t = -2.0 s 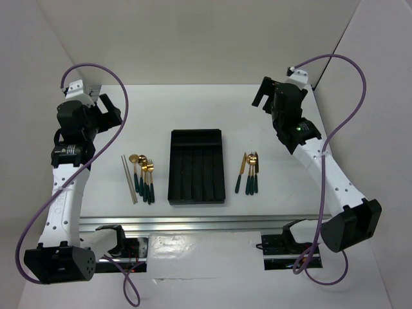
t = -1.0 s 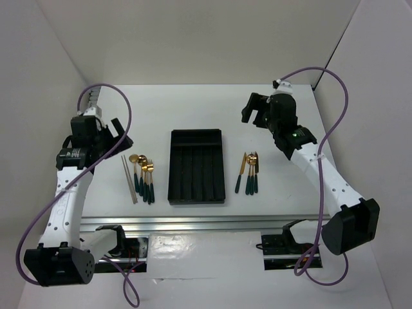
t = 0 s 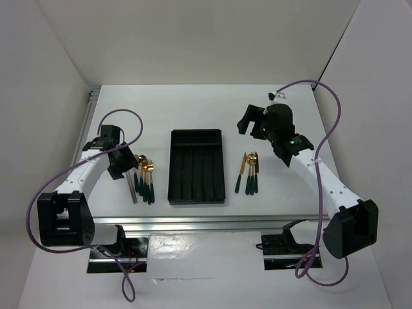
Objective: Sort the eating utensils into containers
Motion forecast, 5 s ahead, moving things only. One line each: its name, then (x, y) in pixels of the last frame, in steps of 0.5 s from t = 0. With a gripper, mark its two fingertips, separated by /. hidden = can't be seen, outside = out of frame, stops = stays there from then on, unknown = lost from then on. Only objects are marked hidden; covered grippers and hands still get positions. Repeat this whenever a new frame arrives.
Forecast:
gold spoon with green handle: (135, 173) (135, 173) (135, 173) (135, 172) (135, 166) (154, 159) (178, 159) (178, 164) (178, 172) (177, 175) (176, 176)
gold fork with green handle: (145, 181) (145, 181) (145, 181) (146, 181) (154, 180) (157, 180) stops
gold fork with green handle: (151, 181) (151, 181) (151, 181) (153, 180) (162, 174) (167, 171) stops
gold knife with green handle: (147, 182) (147, 182) (147, 182) (149, 182) (157, 181) (161, 181) stops
robot's left gripper: (125, 176)/(137, 168) (127, 175)/(136, 169) (129, 178)/(137, 174) (132, 177)/(137, 174) (135, 174)/(135, 174) (146, 155)/(146, 155) (180, 164)/(180, 164) (177, 165)/(177, 165) (178, 173)/(178, 173) (176, 177)/(176, 177) (174, 176)/(181, 176)
robot's right gripper: (238, 124)/(259, 128) (239, 124)/(259, 128) (239, 125)/(259, 129) (239, 125)/(260, 129) (240, 125)/(261, 129) (242, 124)/(263, 129) (250, 126)/(270, 133) (250, 131)/(270, 138) stops

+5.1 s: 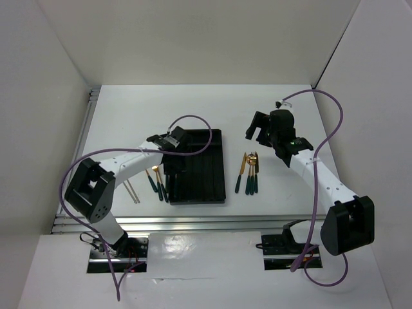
gold spoon with green handle: (148, 174) (148, 174) (148, 174) (148, 174) (148, 174) (148, 172) (147, 169) (178, 166) (177, 171) (177, 175) (176, 177)
robot's left gripper: (175, 174)/(182, 174) (157, 146)/(175, 143) (141, 172)/(152, 166) (142, 178)/(151, 173) (145, 179)/(150, 176) (149, 174)/(149, 174) (148, 171)/(148, 171) (177, 165)/(177, 165) (180, 170)/(180, 170) (177, 172)/(177, 172) (176, 176)/(176, 176)

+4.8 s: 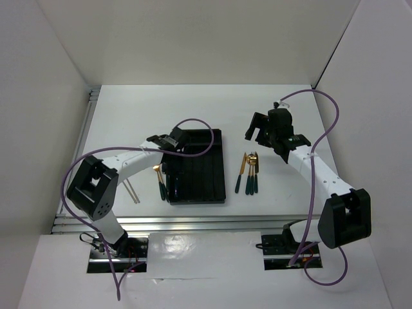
robot's left gripper: (176, 176)/(176, 176) (173, 176)/(177, 176) (176, 155)/(186, 155) (146, 160)/(166, 156) (141, 167)/(160, 160) (140, 170)/(159, 163) (142, 181)/(159, 175) (145, 183)/(159, 177) (147, 184)/(160, 179) (152, 191)/(164, 187) (152, 191)/(162, 188)

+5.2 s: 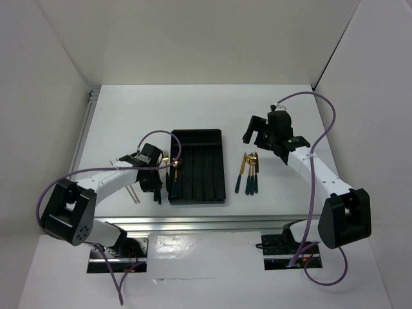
gold fork with green handle: (155, 180) (155, 180) (155, 180) (155, 180) (155, 180) (154, 180) (147, 174) (143, 178) (143, 178) (143, 178) (147, 171)
robot's left gripper: (154, 190)/(159, 189) (150, 184)/(162, 181) (146, 193)/(154, 191) (148, 196)/(155, 193) (150, 197)/(156, 195) (155, 194)/(155, 194) (149, 176)/(149, 176) (145, 175)/(152, 172) (144, 183)/(151, 179) (148, 185)/(149, 184) (150, 182)/(150, 182)

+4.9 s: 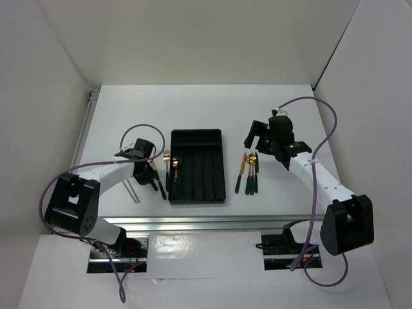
gold fork with green handle: (146, 173) (150, 165) (179, 162) (185, 172) (186, 175) (186, 176) (185, 177) (185, 177) (185, 177) (189, 177) (191, 177)
robot's left gripper: (151, 181)/(151, 180) (151, 174)/(151, 173) (180, 174)/(181, 174) (185, 180)/(185, 180) (185, 184)/(186, 184) (185, 172)/(195, 170) (154, 159)/(166, 155) (150, 175)/(163, 171) (154, 175)/(165, 172) (162, 176)/(172, 174) (169, 175)/(169, 175)
robot's right gripper: (245, 142)/(266, 148) (244, 142)/(265, 147) (245, 140)/(265, 146) (246, 140)/(266, 146) (247, 139)/(267, 146) (246, 139)/(267, 146) (246, 139)/(267, 146) (251, 123)/(273, 129) (252, 110)/(274, 115) (252, 112)/(275, 117) (253, 115)/(275, 120)

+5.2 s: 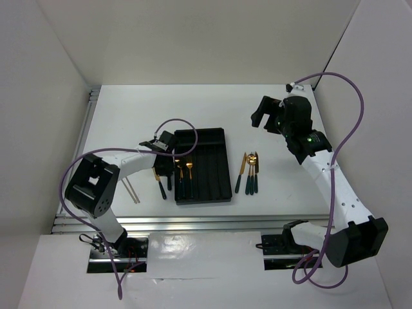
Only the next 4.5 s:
gold fork with green handle: (168, 170) (166, 164) (175, 159) (189, 165) (191, 171) stops
robot's left gripper: (169, 175)/(169, 175) (160, 168)/(160, 168) (179, 163)/(179, 163) (188, 169)/(188, 169) (190, 176)/(190, 176) (191, 178)/(191, 178) (190, 182)/(190, 182) (187, 180)/(191, 180) (181, 162)/(191, 162) (148, 180)/(158, 177)
robot's right gripper: (253, 116)/(275, 121) (248, 131)/(269, 136) (232, 149)/(250, 153) (228, 160)/(244, 162) (227, 165)/(236, 166) (227, 168)/(229, 169) (226, 170)/(228, 170) stops

